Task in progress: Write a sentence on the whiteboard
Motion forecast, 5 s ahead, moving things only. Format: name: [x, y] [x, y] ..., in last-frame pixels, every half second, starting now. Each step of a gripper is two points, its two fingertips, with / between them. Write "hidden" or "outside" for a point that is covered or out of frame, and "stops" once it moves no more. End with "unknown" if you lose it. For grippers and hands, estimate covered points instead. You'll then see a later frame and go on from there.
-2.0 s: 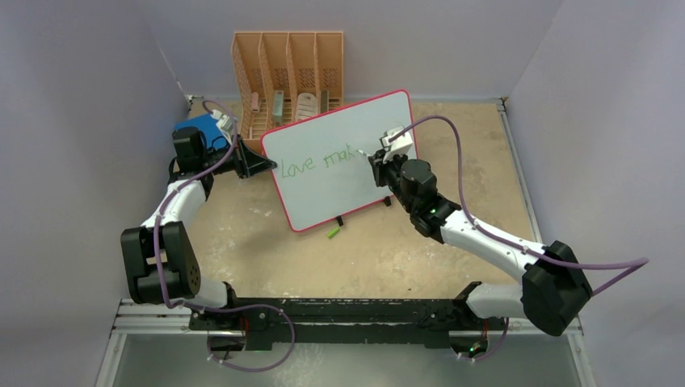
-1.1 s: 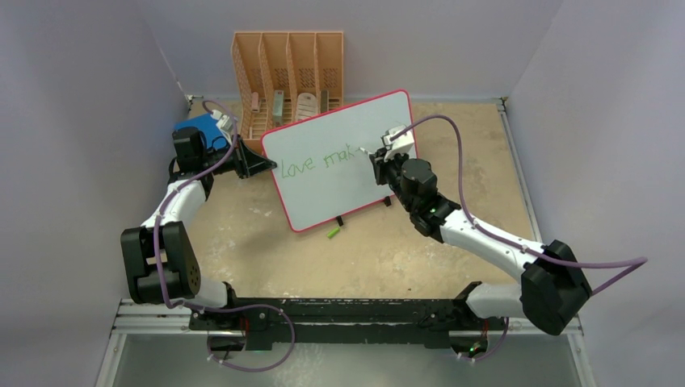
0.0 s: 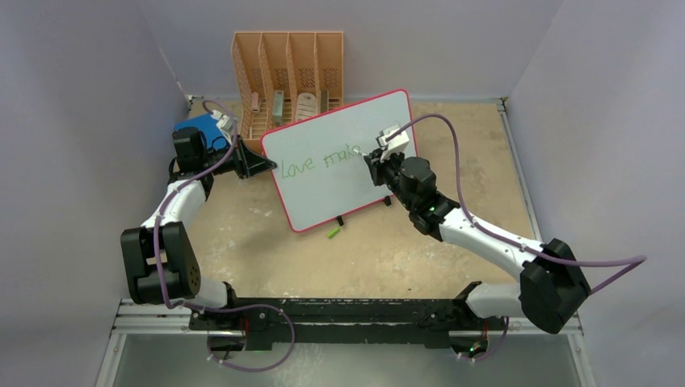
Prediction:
white marker with green ink: [366, 156] [368, 161] [373, 160] [376, 159] [380, 159] [388, 152] [386, 148] [384, 147] [383, 141] [383, 143] [385, 150]
robot's right gripper: [367, 154]/[369, 153] [369, 159]/[371, 158] [373, 157]/[376, 156] [376, 157]/[379, 156] [381, 157]/[383, 156] [390, 148]/[393, 147] [387, 147]/[389, 146] [385, 143]/[388, 142] [384, 140]/[387, 139] [384, 141]/[386, 140] [386, 150]/[389, 149]

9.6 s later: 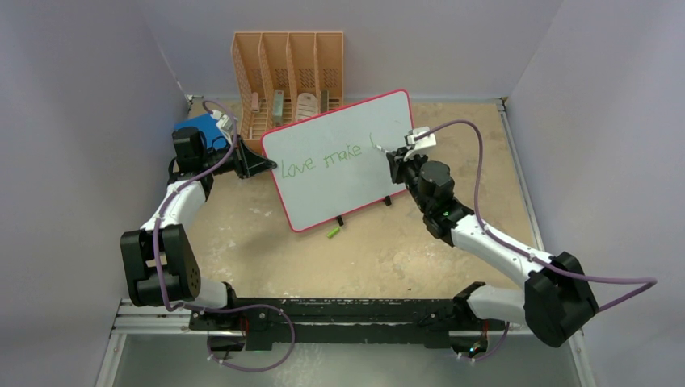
white marker with green ink: [389, 154] [388, 150] [387, 145] [387, 145] [390, 148] [390, 148] [390, 149] [390, 151] [391, 153] [393, 154] [398, 144]
robot's right gripper: [389, 152]/[392, 151] [390, 146]/[392, 146] [389, 144]/[391, 143] [389, 144]/[392, 143] [392, 144]/[394, 144] [391, 146]/[393, 145] [390, 147]/[393, 146] [390, 148]/[392, 148] [391, 153]/[393, 152] [393, 153]/[396, 153] [399, 141]/[402, 141]

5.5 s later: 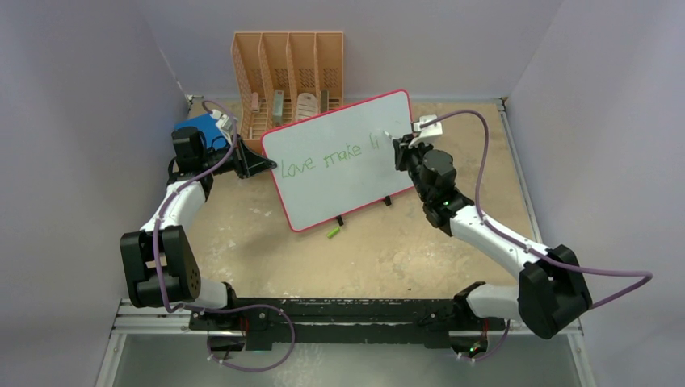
white marker with green ink: [395, 140] [392, 139] [392, 141] [393, 147] [394, 154] [395, 158] [394, 156] [394, 150] [395, 147] stops
robot's right gripper: [396, 138]/[399, 138] [393, 137]/[396, 137] [392, 139]/[394, 138] [393, 145]/[395, 145] [395, 153]/[397, 152] [393, 159]/[395, 158] [395, 153]/[397, 152] [395, 148]/[397, 147] stops

